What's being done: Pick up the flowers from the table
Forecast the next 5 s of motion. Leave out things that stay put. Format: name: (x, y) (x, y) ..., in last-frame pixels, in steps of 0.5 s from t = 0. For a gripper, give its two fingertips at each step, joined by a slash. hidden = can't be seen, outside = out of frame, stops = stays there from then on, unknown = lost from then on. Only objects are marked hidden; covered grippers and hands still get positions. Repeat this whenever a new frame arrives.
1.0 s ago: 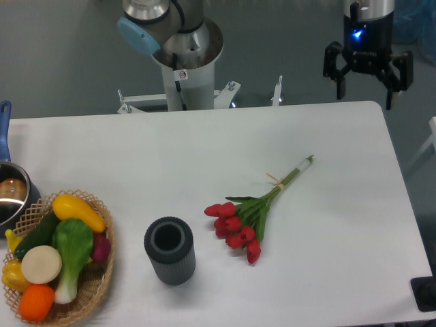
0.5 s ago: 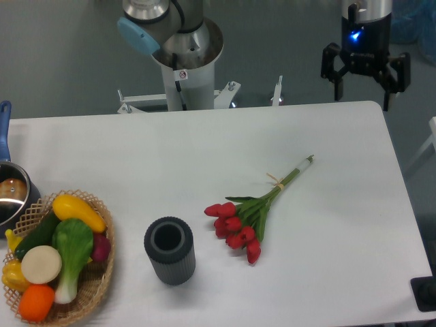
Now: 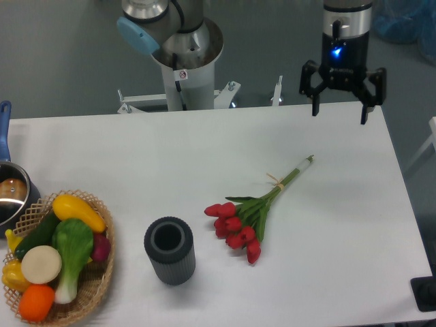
gripper: (362, 122)/(318, 114) (346, 136)/(301, 131) (334, 158)/(291, 148) (313, 182)/(275, 167) (302, 189)/(271, 169) (291, 198)/(264, 176) (287, 199)/(261, 176) (284, 199)/(261, 179) (282, 199)/(263, 183) (277, 199)/(265, 188) (275, 196)/(269, 191)

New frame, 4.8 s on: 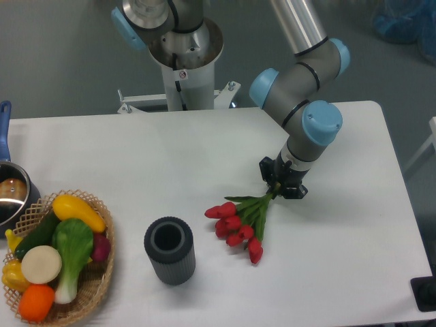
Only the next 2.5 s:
bouquet of red tulips: (254, 211) (258, 213) (264, 210) (270, 206) (287, 187) (317, 149)
gripper: (275, 197)/(268, 191) (278, 197)/(272, 192) (280, 205)/(273, 200) (285, 205)/(277, 200) (297, 195)/(287, 190) (317, 173)/(306, 168)

